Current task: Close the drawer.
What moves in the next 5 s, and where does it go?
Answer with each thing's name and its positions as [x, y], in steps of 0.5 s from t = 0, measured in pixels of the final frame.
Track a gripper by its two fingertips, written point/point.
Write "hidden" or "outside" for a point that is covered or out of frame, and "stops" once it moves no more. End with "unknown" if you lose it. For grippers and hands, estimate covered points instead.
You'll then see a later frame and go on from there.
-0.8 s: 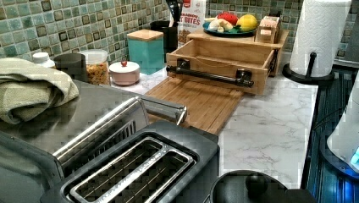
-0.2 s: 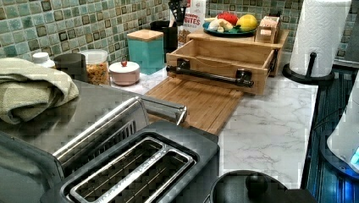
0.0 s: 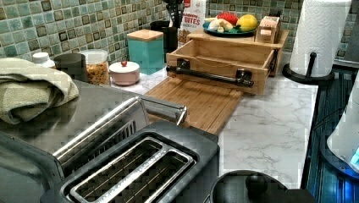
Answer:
wooden drawer with black handle: [222, 64] [222, 64] [222, 64] [222, 64] [222, 64] [222, 64] [222, 64] [225, 61] [231, 55] [234, 51] [234, 50]
black robot gripper: [178, 28]/[176, 27] [186, 40]/[183, 39] [186, 51]/[183, 50] [188, 65]/[185, 63] [196, 78]/[193, 77] [196, 90]/[193, 89] [202, 88]/[199, 87] [206, 86]/[203, 85] [211, 78]/[208, 77] [216, 70]/[213, 69] [218, 68]/[215, 67]

